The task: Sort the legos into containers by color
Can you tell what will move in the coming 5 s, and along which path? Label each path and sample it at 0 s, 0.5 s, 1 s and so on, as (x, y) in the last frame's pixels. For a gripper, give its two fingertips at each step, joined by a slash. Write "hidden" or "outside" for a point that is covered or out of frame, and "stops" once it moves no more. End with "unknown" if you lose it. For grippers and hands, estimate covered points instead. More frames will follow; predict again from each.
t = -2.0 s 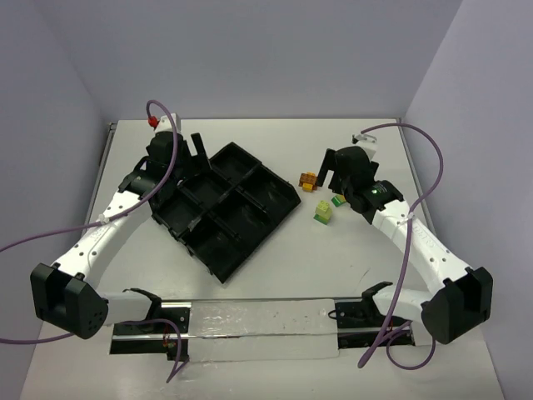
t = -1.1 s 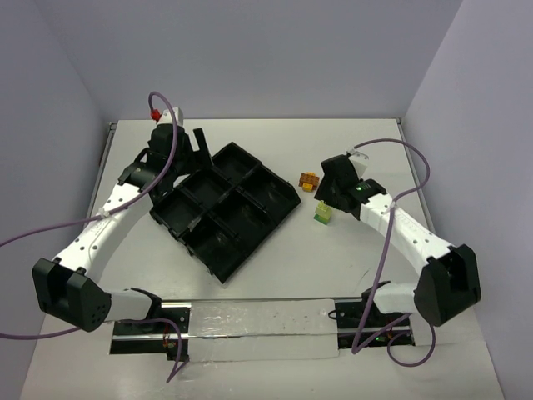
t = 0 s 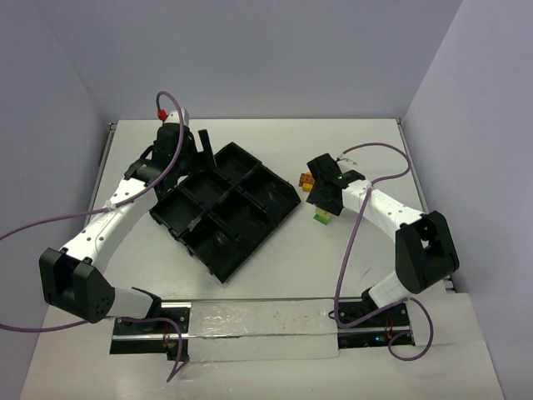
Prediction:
pale lime square brick: (324, 205) hidden hidden (288, 187) (278, 186) (274, 185) (273, 187) (273, 187) (273, 188) (282, 165) (277, 175)
pale lime curved brick: (323, 211) (321, 209) (308, 203) (283, 191) (272, 189) (269, 189) (268, 190) (268, 191) (266, 195) (257, 197) (223, 168)
lime green brick: (322, 216) (321, 214) (306, 208) (278, 196) (268, 197) (265, 197) (264, 198) (263, 200) (262, 203) (254, 205) (224, 177)
dark green brick: (321, 219) (320, 217) (304, 211) (273, 199) (263, 202) (260, 203) (259, 204) (259, 205) (258, 207) (250, 210) (222, 182)
robot's left gripper: (185, 163)/(213, 158) (185, 163)/(213, 158) (200, 164)/(228, 163) (242, 165)/(259, 179) (260, 176)/(275, 194) (262, 177)/(274, 192) (260, 183)/(271, 197) (264, 189)/(268, 195) (263, 190)/(268, 197) (254, 192)/(259, 198) (205, 154)/(214, 156)
robot's right gripper: (315, 203)/(330, 210) (317, 205)/(327, 209) (305, 199)/(314, 202) (284, 187)/(291, 189) (273, 184)/(278, 187) (268, 184)/(272, 188) (268, 185)/(272, 189) (268, 186)/(272, 190) (269, 187)/(272, 191) (277, 165)/(282, 168) (272, 173)/(281, 174)

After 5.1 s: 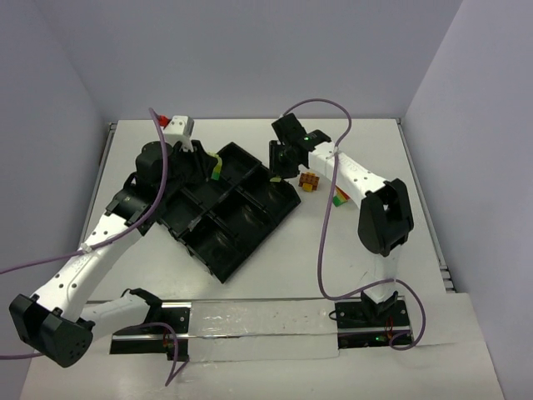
pale lime square brick: (276, 177) (265, 189) (261, 194) stops
pale lime curved brick: (214, 160) (221, 167) (226, 163) (245, 172) (244, 177) (243, 182) (242, 184) (242, 185) (242, 187) (246, 187) (260, 172)
lime green brick: (216, 169) (222, 176) (227, 171) (244, 180) (242, 187) (240, 192) (239, 194) (239, 195) (239, 196) (242, 195) (254, 180)
dark green brick: (215, 175) (219, 182) (224, 177) (238, 186) (236, 192) (234, 197) (234, 199) (233, 200) (232, 201) (236, 200) (248, 184)
robot's left gripper: (208, 158)/(216, 159) (215, 165)/(222, 166) (219, 160)/(226, 160) (241, 169)/(243, 170) (242, 175)/(243, 177) (241, 178)/(241, 181) (241, 182)/(241, 185) (241, 182)/(240, 185) (241, 181)/(240, 185) (236, 166)/(238, 177) (216, 175)/(219, 177)
robot's right gripper: (270, 177)/(279, 178) (259, 176)/(280, 176) (260, 179)/(277, 176) (253, 184)/(263, 178) (247, 185)/(253, 180) (245, 187)/(247, 182) (245, 189)/(246, 183) (244, 191)/(244, 188) (243, 192)/(243, 189) (243, 194)/(245, 191) (260, 179)/(262, 178)

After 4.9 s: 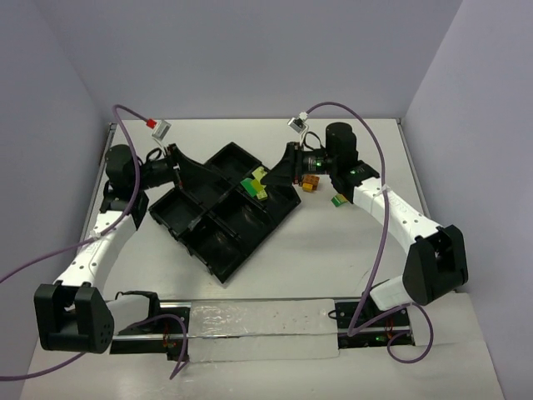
pale lime curved brick: (261, 175) (256, 161) (247, 162) (242, 162) (242, 162) (244, 162) (263, 151) (287, 155) (278, 179) (265, 184) (271, 208)
lime green brick: (256, 183) (249, 168) (241, 170) (238, 172) (238, 173) (239, 172) (233, 168) (216, 150) (222, 159) (235, 158) (236, 160)
dark green brick: (249, 188) (242, 172) (233, 173) (232, 176) (232, 177) (232, 176) (229, 173) (214, 156) (220, 162) (233, 161) (234, 163)
robot's left gripper: (214, 170)/(219, 175) (224, 170)/(221, 172) (230, 167)/(226, 170) (240, 168)/(235, 170) (241, 169)/(240, 170) (243, 171)/(241, 171) (240, 172)/(239, 172) (214, 147)/(220, 147) (219, 158)/(225, 156) (233, 157)/(238, 155) (235, 158)/(240, 156)
robot's right gripper: (261, 181)/(263, 179) (255, 165)/(256, 165) (244, 168)/(245, 168) (242, 168)/(243, 168) (242, 167)/(243, 167) (246, 166)/(246, 166) (265, 151)/(267, 151) (284, 158)/(292, 159) (275, 182)/(284, 182) (263, 184)/(272, 184) (259, 182)/(277, 182)

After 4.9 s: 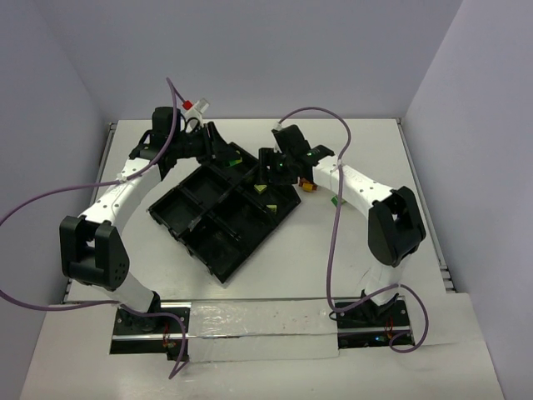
lime green brick: (236, 158) (236, 171) (234, 168) (232, 165) (236, 168) (238, 169) (239, 171) (238, 171) (251, 168) (269, 164) (266, 166)
dark green brick: (234, 162) (232, 174) (229, 172) (227, 168) (229, 169) (231, 170) (231, 171) (230, 171) (242, 167) (261, 163) (258, 164)
robot's left gripper: (235, 158)/(240, 156) (236, 170)/(239, 169) (234, 167)/(237, 170) (232, 160)/(237, 167) (238, 163)/(241, 171) (241, 166)/(244, 174) (241, 165)/(244, 173) (238, 159)/(246, 179) (227, 154)/(241, 174) (215, 152)/(235, 163) (235, 167)/(248, 180)
robot's right gripper: (258, 183)/(276, 183) (259, 174)/(275, 172) (260, 170)/(272, 176) (252, 166)/(261, 181) (240, 162)/(249, 176) (237, 160)/(245, 173) (234, 166)/(238, 173) (233, 167)/(236, 174) (246, 162)/(250, 169) (267, 158)/(271, 165) (262, 159)/(265, 166)

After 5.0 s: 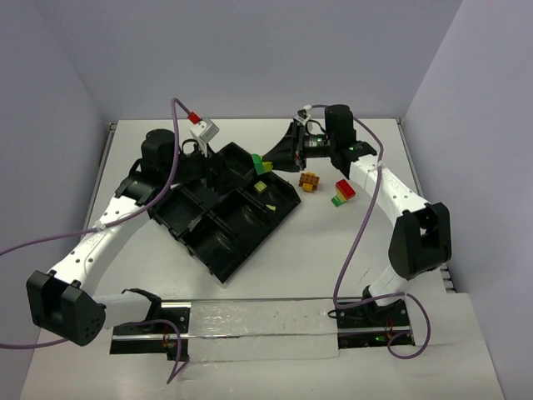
lime green brick: (266, 166) (262, 167) (258, 168) (255, 169) (254, 169) (261, 168) (276, 163) (293, 163) (300, 164) (294, 173) (230, 222)
dark green brick: (258, 164) (255, 166) (251, 167) (247, 169) (247, 169) (247, 171) (246, 181) (244, 203) (245, 213) stops
robot's left gripper: (235, 167)/(248, 180) (242, 164)/(252, 177) (249, 169)/(253, 177) (248, 165)/(257, 180) (251, 168)/(256, 176) (251, 173)/(255, 180) (250, 178)/(254, 185) (242, 198)/(249, 201) (234, 208)/(250, 210) (226, 197)/(249, 199) (167, 150)/(193, 139)
robot's right gripper: (262, 159)/(265, 166) (253, 164)/(255, 170) (252, 163)/(255, 170) (251, 164)/(253, 171) (250, 165)/(253, 172) (257, 163)/(259, 170) (267, 161)/(271, 168) (294, 156)/(300, 162) (296, 159)/(301, 164) (291, 166)/(298, 170) (224, 220)/(232, 217)

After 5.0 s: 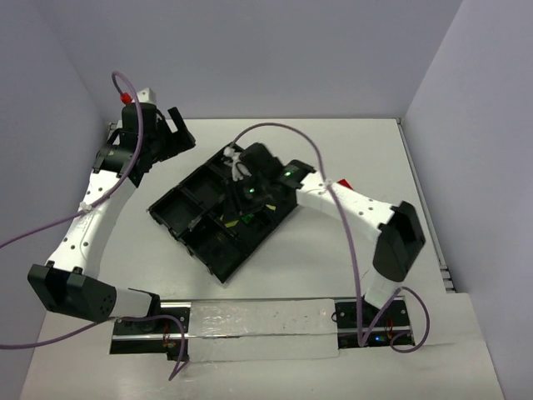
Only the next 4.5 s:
lime green brick: (231, 222) (213, 234) (198, 244) stops
robot's left gripper: (167, 150)/(193, 139) (154, 155)/(180, 141) (154, 156)/(180, 142) (163, 156)/(189, 143) (180, 151)/(206, 142) stops
robot's right gripper: (224, 220)/(232, 217) (204, 228)/(218, 221) (208, 216)/(226, 208) (323, 178)/(341, 185) (321, 176)/(340, 183) (298, 168)/(320, 170) (299, 172)/(324, 177) (299, 177)/(323, 183) stops

